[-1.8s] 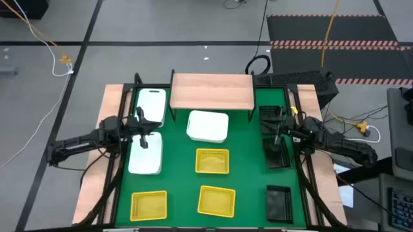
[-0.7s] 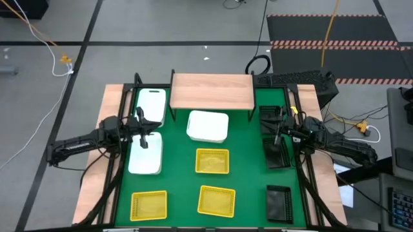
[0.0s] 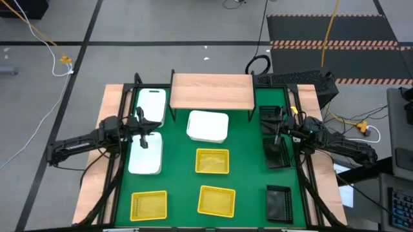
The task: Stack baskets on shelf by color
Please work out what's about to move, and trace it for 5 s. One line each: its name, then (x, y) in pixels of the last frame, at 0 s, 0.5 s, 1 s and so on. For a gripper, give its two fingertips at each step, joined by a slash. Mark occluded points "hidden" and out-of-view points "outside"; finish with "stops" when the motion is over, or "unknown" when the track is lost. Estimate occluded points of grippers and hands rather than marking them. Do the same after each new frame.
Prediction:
robot's left gripper: (161, 123)/(161, 124) (161, 123)/(161, 124) (161, 123)/(161, 123) (157, 119)/(157, 119) (154, 110)/(154, 111) (154, 110)/(154, 110) (156, 108)/(156, 108) (158, 108)/(158, 108) (157, 107)/(157, 107) (151, 104)/(151, 104) (156, 105)/(156, 106)
robot's right gripper: (259, 123)/(259, 121) (259, 123)/(260, 121) (261, 118)/(262, 116) (264, 110)/(265, 109) (259, 107)/(262, 104) (268, 128)/(273, 126) (270, 139)/(275, 136) (271, 151)/(273, 147) (280, 159)/(284, 156) (269, 127)/(273, 124) (280, 112)/(285, 111)

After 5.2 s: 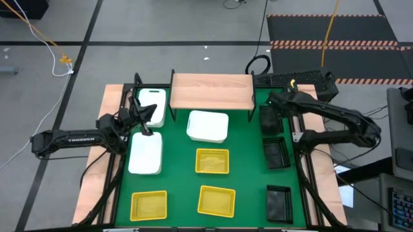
black plastic basket: (271, 120) (272, 120) (273, 120) (277, 102) (275, 107) (257, 128) (265, 139) (272, 150) (276, 150) (276, 150) (273, 151)
robot's right gripper: (281, 113)/(286, 112) (279, 117)/(284, 116) (281, 115)/(281, 115) (287, 96)/(287, 96) (284, 103)/(284, 103) (264, 123)/(264, 123) (259, 143)/(259, 143) (284, 142)/(284, 142) (289, 141)/(289, 141) (285, 144)/(285, 144) (282, 144)/(284, 144)

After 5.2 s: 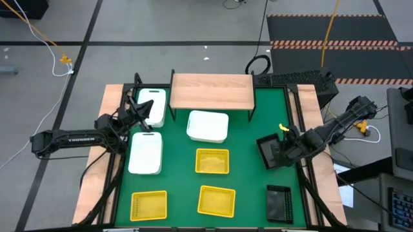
black plastic basket: (279, 204) (279, 204) (279, 204) (280, 205) (281, 208) (282, 212) (281, 208) (281, 202) (270, 173) (270, 152) (273, 150)
robot's right gripper: (280, 147)/(284, 146) (269, 166)/(271, 162) (276, 185)/(277, 182) (277, 187)/(278, 184) (276, 190)/(277, 184) (281, 200)/(280, 193) (281, 189)/(281, 185) (280, 184)/(280, 184) (276, 158)/(276, 158) (280, 135)/(280, 135) (285, 138)/(285, 138)

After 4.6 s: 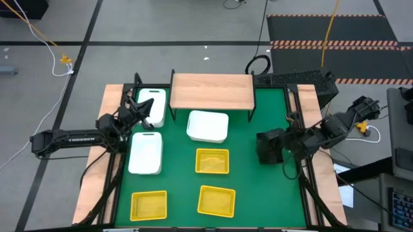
black plastic basket: (270, 148) (270, 148) (276, 148) (275, 151) (276, 152) (277, 153) (277, 153) (277, 153) (277, 153) (276, 155) (277, 151)
black plastic basket: (270, 149) (270, 149) (276, 149) (275, 151) (275, 153) (276, 153) (276, 153) (276, 153) (276, 154) (276, 155) (277, 152)
black plastic basket: (270, 148) (274, 151) (276, 148) (275, 150) (276, 152) (277, 153) (277, 153) (277, 153) (277, 153) (276, 155) (277, 151)
robot's left gripper: (153, 99)/(154, 100) (152, 99)/(152, 99) (151, 98)/(151, 98) (151, 98)/(151, 98) (151, 98)/(151, 98) (151, 98)/(152, 99) (158, 103)/(158, 103) (159, 105)/(159, 105) (160, 108)/(162, 112) stops
robot's right gripper: (283, 134)/(283, 134) (285, 136)/(285, 136) (281, 129)/(281, 129) (281, 133)/(281, 133) (282, 138)/(282, 137) (276, 130)/(277, 125) (281, 150)/(282, 148) (280, 166)/(280, 166) (275, 172)/(278, 164) (277, 172)/(279, 164) (277, 168)/(277, 167)

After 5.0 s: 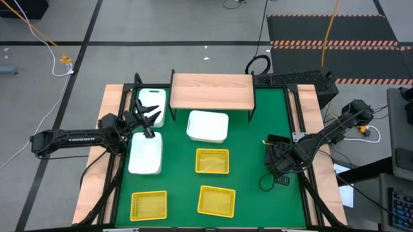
black plastic basket: (277, 151) (279, 147) (260, 112) (245, 82) (242, 78) (242, 81) stops
black plastic basket: (277, 152) (279, 148) (260, 112) (245, 83) (242, 79) (242, 82) stops
black plastic basket: (277, 151) (279, 147) (260, 111) (245, 82) (242, 77) (242, 80) stops
robot's right gripper: (277, 168)/(277, 167) (281, 161)/(281, 160) (270, 126)/(270, 125) (249, 97)/(249, 96) (243, 91)/(243, 90) (244, 94)/(244, 93) (245, 98)/(245, 97) (244, 98)/(244, 92) (248, 88)/(249, 82) (232, 129)/(232, 125) (229, 155)/(228, 151)

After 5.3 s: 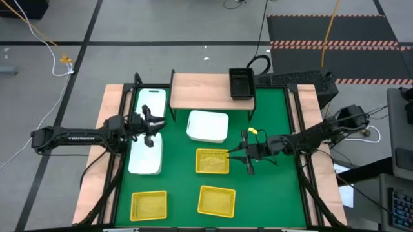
yellow plastic basket: (212, 161) (212, 161) (212, 161) (212, 161) (212, 161) (212, 161) (212, 161) (215, 164) (218, 170) (218, 181) (218, 192)
robot's left gripper: (167, 120)/(167, 124) (175, 127)/(175, 132) (183, 127)/(184, 132) (184, 133)/(185, 138) (186, 139)/(186, 144) (185, 133)/(186, 138) (185, 131)/(186, 136) (185, 131)/(186, 136) (187, 119)/(189, 125) (189, 117)/(191, 122) (191, 130)/(192, 135)
robot's right gripper: (226, 157)/(225, 153) (222, 140)/(223, 137) (223, 146)/(224, 143) (223, 144)/(223, 140) (219, 150)/(220, 144) (214, 151)/(214, 145) (215, 153)/(216, 149) (220, 147)/(220, 147) (229, 154)/(229, 154) (227, 177)/(227, 177) (224, 181)/(224, 181)

